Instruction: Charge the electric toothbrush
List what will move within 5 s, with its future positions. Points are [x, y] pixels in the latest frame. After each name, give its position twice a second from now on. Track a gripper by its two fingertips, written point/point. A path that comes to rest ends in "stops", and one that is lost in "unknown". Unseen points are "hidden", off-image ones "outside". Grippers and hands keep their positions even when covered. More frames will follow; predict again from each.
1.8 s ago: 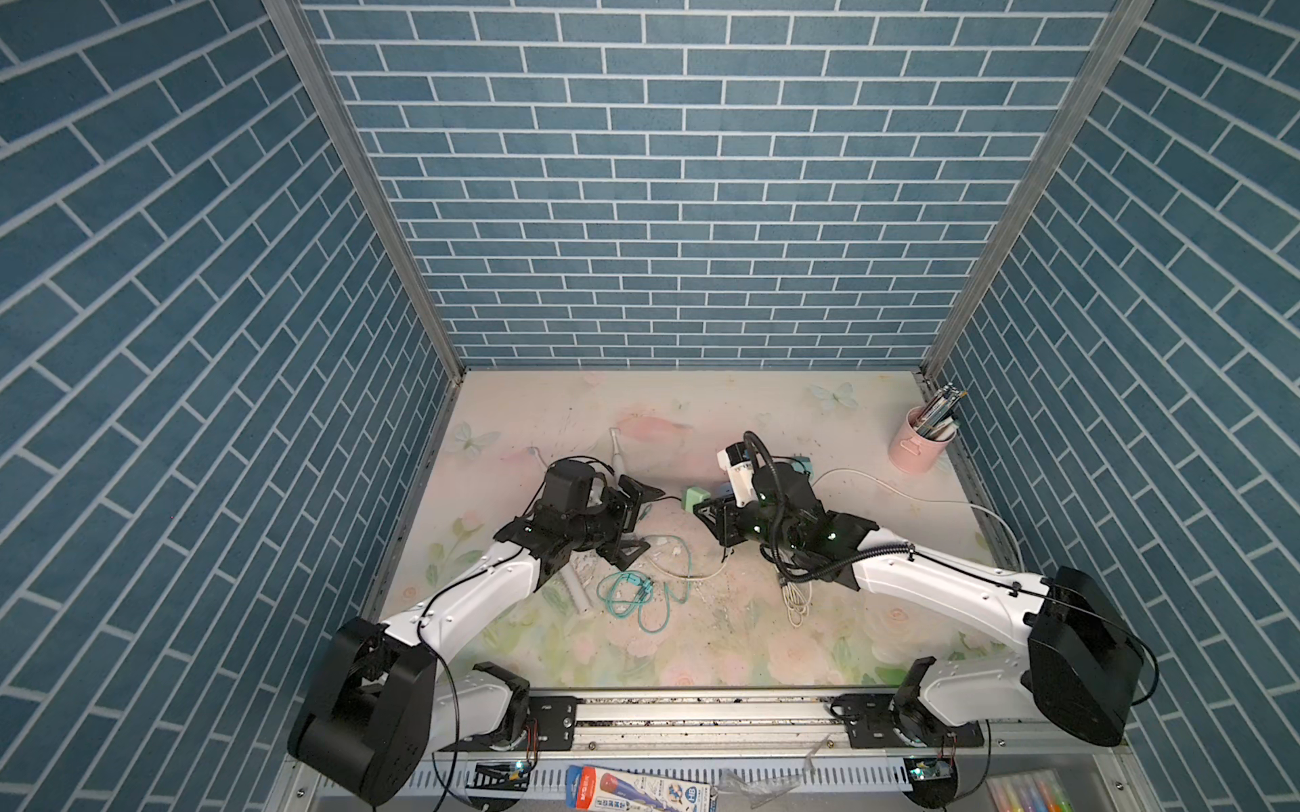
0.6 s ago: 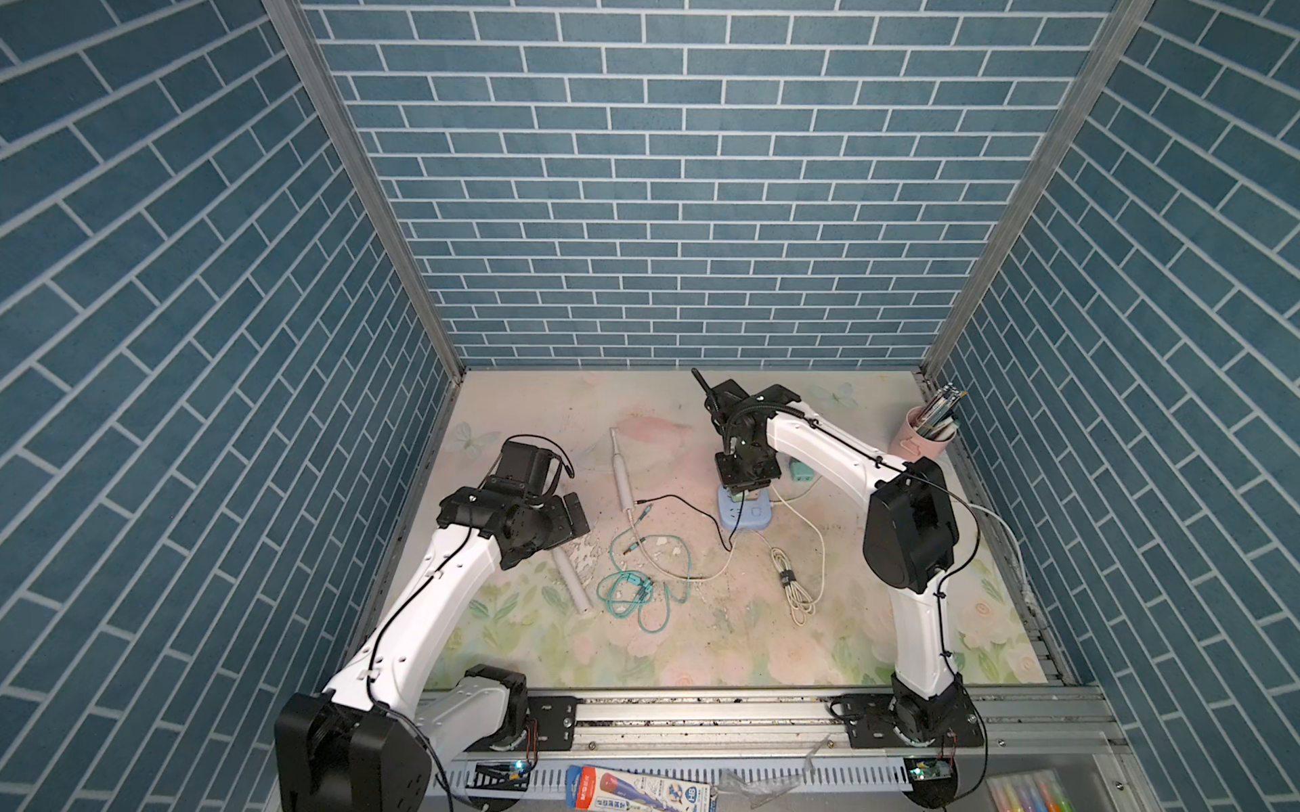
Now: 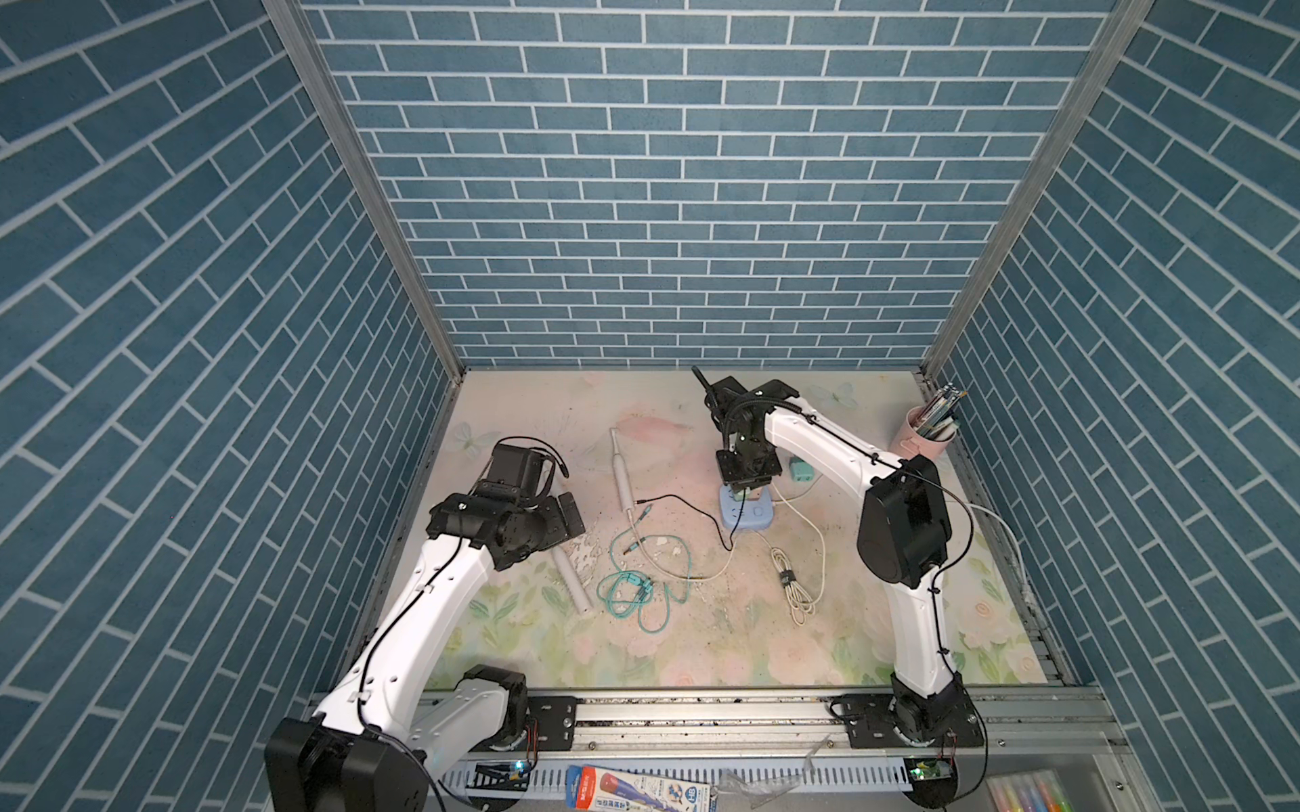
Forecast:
robot's right gripper: [738, 489]/[750, 487] [741, 486]/[753, 484] [742, 480]/[754, 479] [742, 480]/[753, 478] [740, 479]/[752, 477] [726, 484]/[752, 478] [729, 465]/[761, 457] [736, 468]/[782, 461] [735, 480]/[768, 474] stops

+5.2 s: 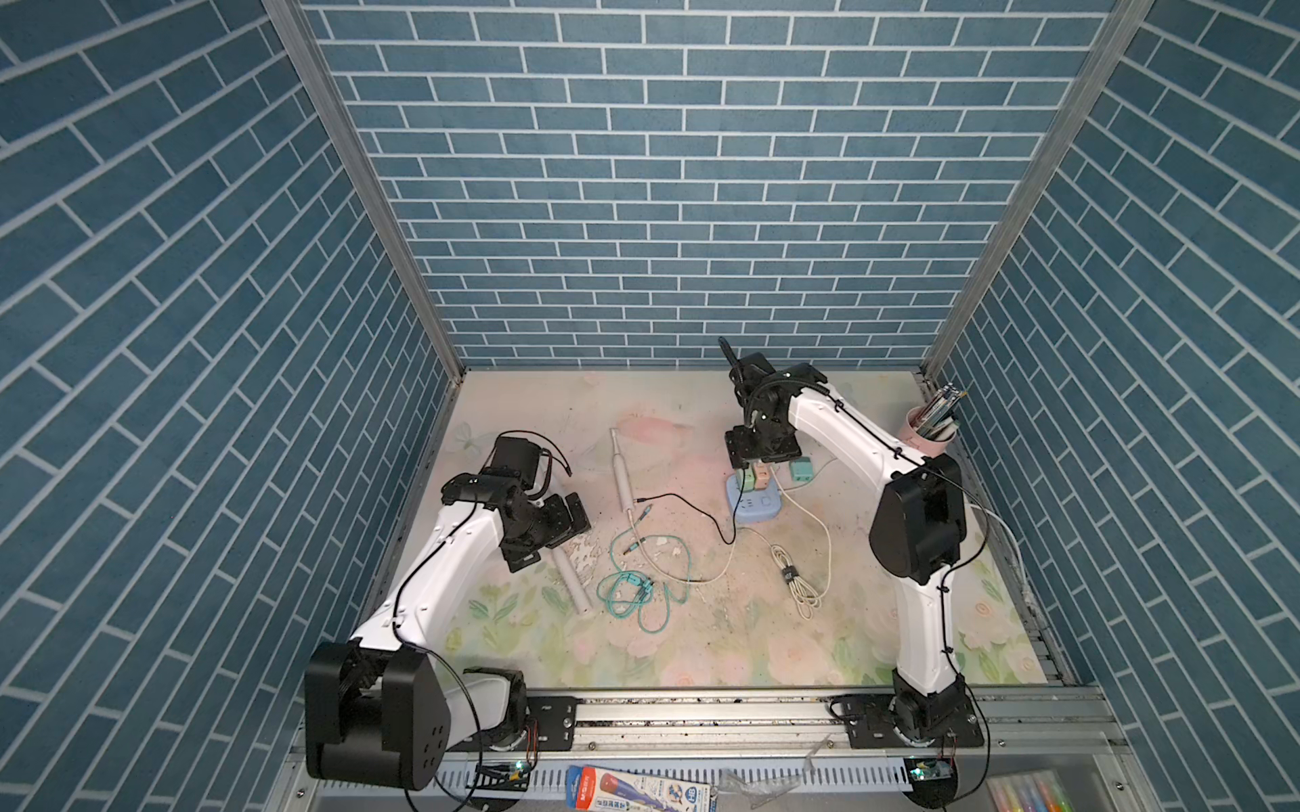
black charging cable: [711, 516] [711, 516] [711, 516] [711, 516] [711, 516] [718, 524] [733, 538] [733, 547] [731, 552] stops
robot's left gripper: [542, 555]/[589, 526] [535, 555]/[582, 525] [527, 556]/[573, 524] [524, 559]/[570, 526] [523, 559]/[569, 526] [523, 560]/[569, 526] [527, 525]/[566, 486] [535, 498]/[567, 466] [548, 505]/[572, 485] [548, 513]/[567, 500] [555, 508]/[565, 501]
robot's right gripper: [735, 466]/[773, 460] [699, 452]/[732, 434] [660, 494]/[680, 473] [649, 496]/[661, 479] [640, 502]/[646, 492] [644, 501]/[644, 500] [660, 485]/[661, 484] [668, 505]/[669, 504] [670, 519]/[670, 519] [665, 524]/[665, 523] [661, 533]/[661, 532]

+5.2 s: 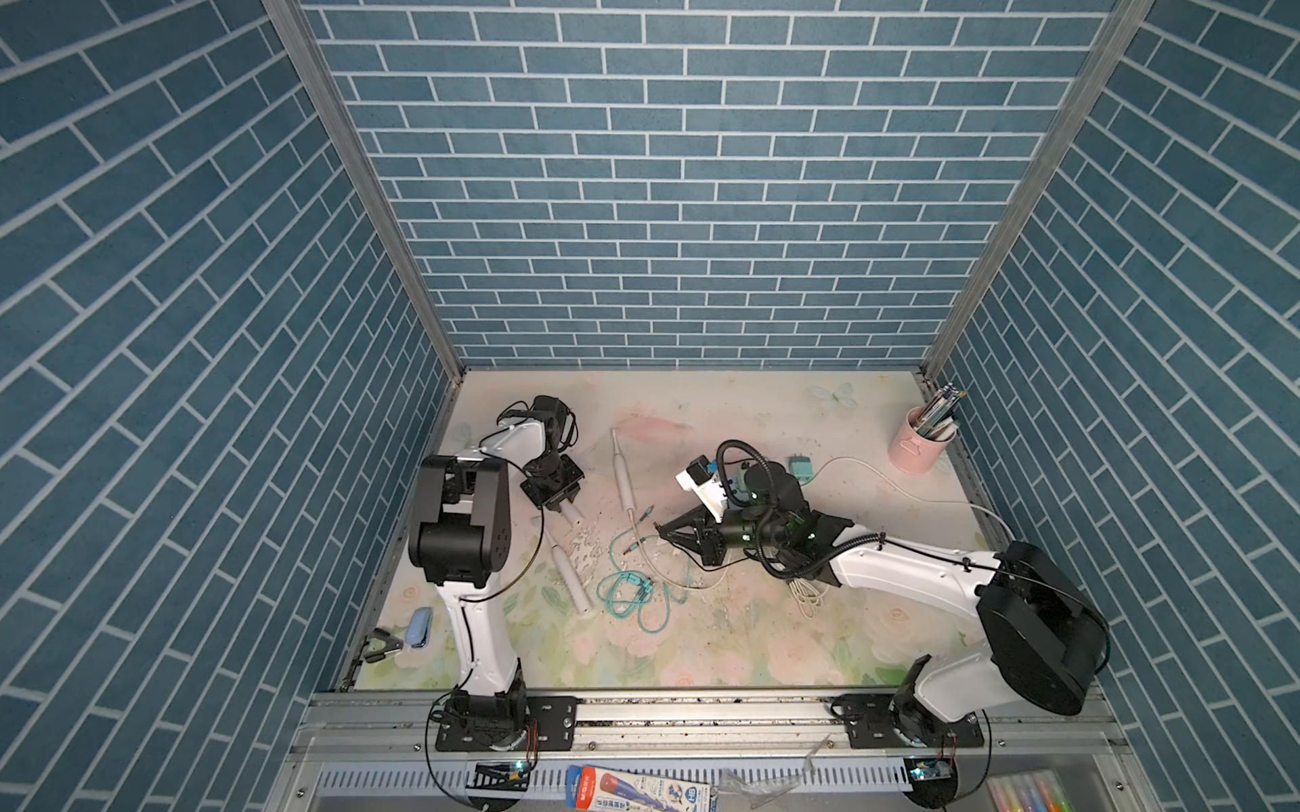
pale pink electric toothbrush: [557, 491] [579, 461] [599, 479] [608, 452] [620, 434] [633, 429] [643, 428] [647, 428] [651, 430] [650, 436] [644, 441]
robot's left gripper: [559, 508]/[570, 501] [586, 469]/[594, 459] [607, 494]/[615, 482] [623, 465]/[627, 455] [641, 442]/[642, 436] [655, 448]/[655, 444] [663, 448]/[663, 446] [666, 450]/[665, 448] [671, 453]/[670, 452] stops
robot's right gripper: [661, 533]/[661, 533] [660, 533]/[661, 533] [655, 537]/[655, 536] [668, 517]/[668, 516] [674, 503]/[674, 503] [679, 495]/[679, 494] [683, 496]/[683, 496] [687, 497]/[687, 497] stops

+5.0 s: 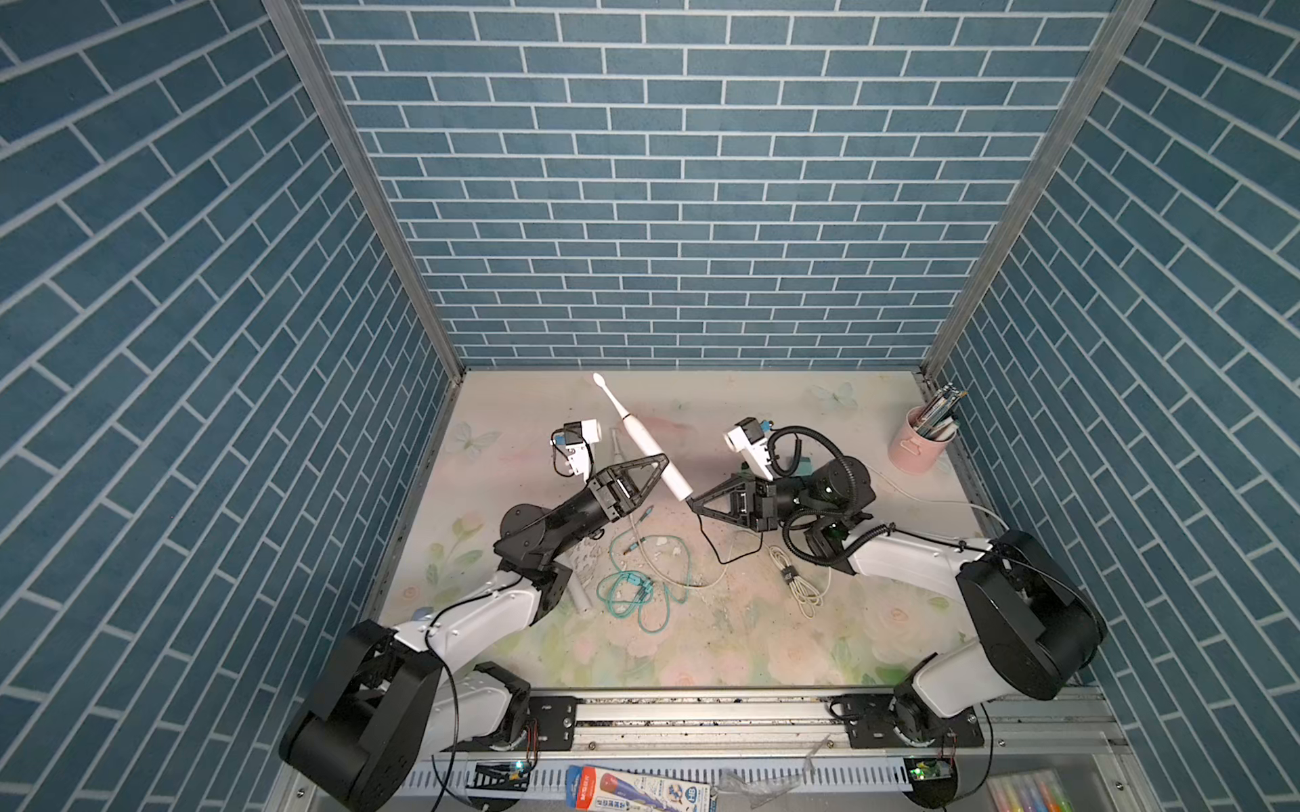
pale pink electric toothbrush: [644, 441] [642, 443] [642, 443] [644, 441] [644, 437] [644, 435] [652, 431] [651, 435] [657, 441] [658, 460] [650, 475]
robot's left gripper: [669, 461]/[668, 461] [670, 464]/[669, 464] [672, 463]/[671, 464] [675, 464]/[674, 465] [675, 459]/[675, 460] [677, 456]/[677, 459] [683, 459]/[683, 461] [679, 458]/[680, 459] [668, 442]/[676, 439] [656, 470]/[666, 468] [649, 488]/[660, 486]
robot's right gripper: [695, 503]/[694, 502] [699, 501]/[699, 501] [702, 499]/[701, 499] [704, 498]/[704, 498] [705, 492]/[704, 492] [706, 489]/[706, 489] [705, 490]/[705, 490] [705, 487]/[704, 487] [760, 434]/[772, 426] [795, 450]/[831, 458] [811, 453]/[849, 467]

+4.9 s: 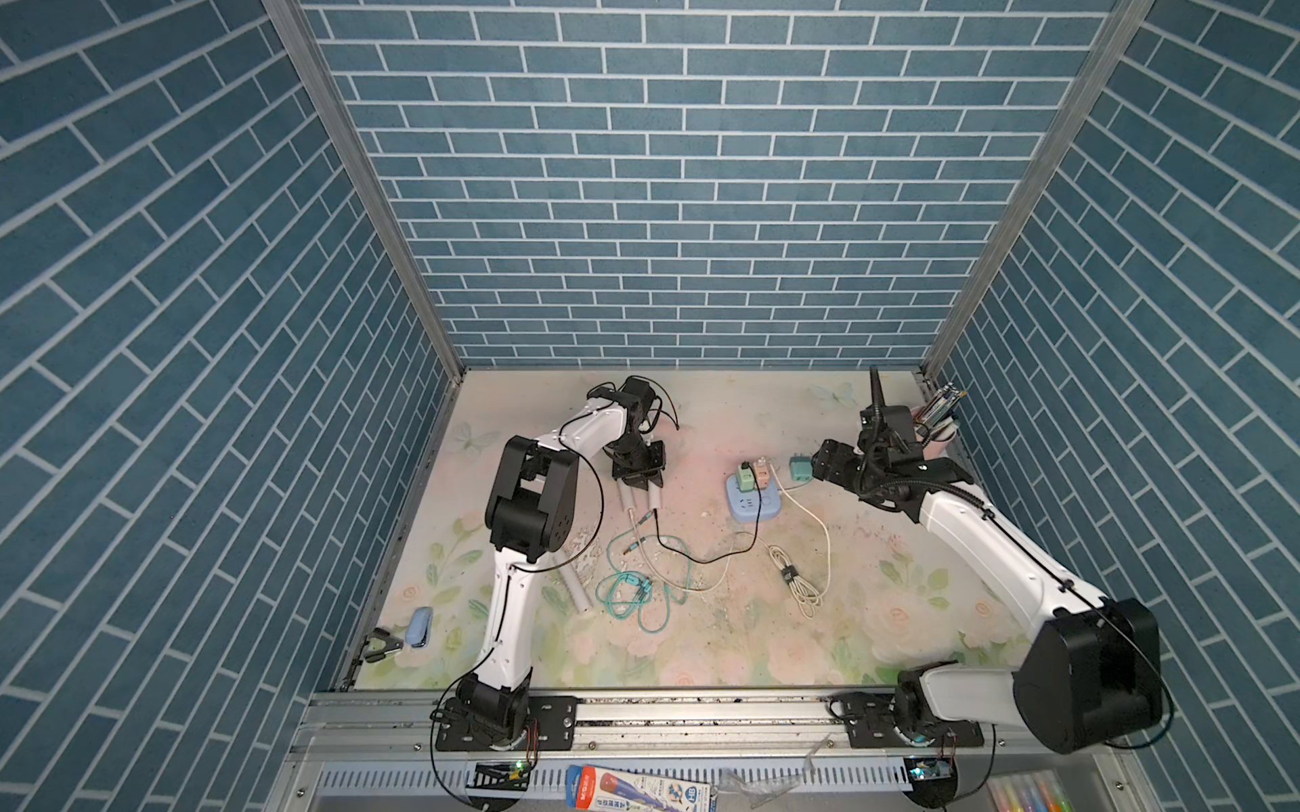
teal charger plug: [800, 469] [800, 469] [800, 469] [800, 469] hidden hidden hidden hidden hidden hidden [729, 607]
robot's left gripper: [650, 487]/[661, 484] [642, 488]/[665, 483] [603, 446]/[650, 431] [544, 494]/[593, 473] [526, 505]/[577, 485] [516, 506]/[567, 484] [509, 511]/[559, 486] [508, 511]/[558, 485] stops
robot's right gripper: [813, 460]/[851, 475] [806, 444]/[841, 454] [792, 461]/[823, 466] [792, 470]/[814, 471] [797, 472]/[815, 472] [791, 451]/[813, 449] [732, 581]/[753, 576] [721, 608]/[743, 607] [723, 614]/[744, 613] [701, 593]/[738, 584] [670, 548]/[681, 528]

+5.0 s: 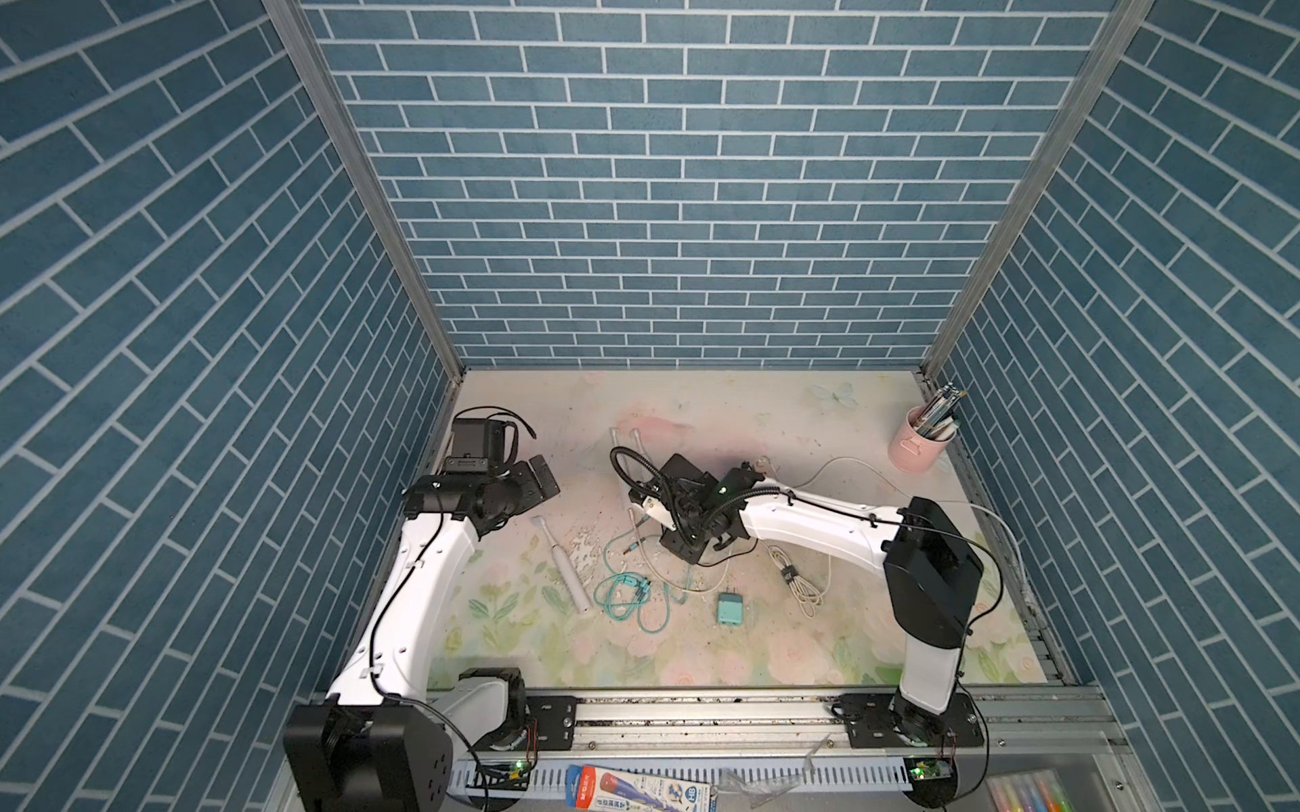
robot's right gripper: [670, 548]/[681, 528] [652, 555]/[655, 536] [643, 553]/[645, 536] [636, 550]/[637, 535] [624, 545]/[625, 533] [633, 543]/[633, 542] [644, 544]/[644, 535] [638, 549]/[639, 538] [623, 556]/[623, 544] [614, 565]/[614, 557] [620, 561]/[620, 547]

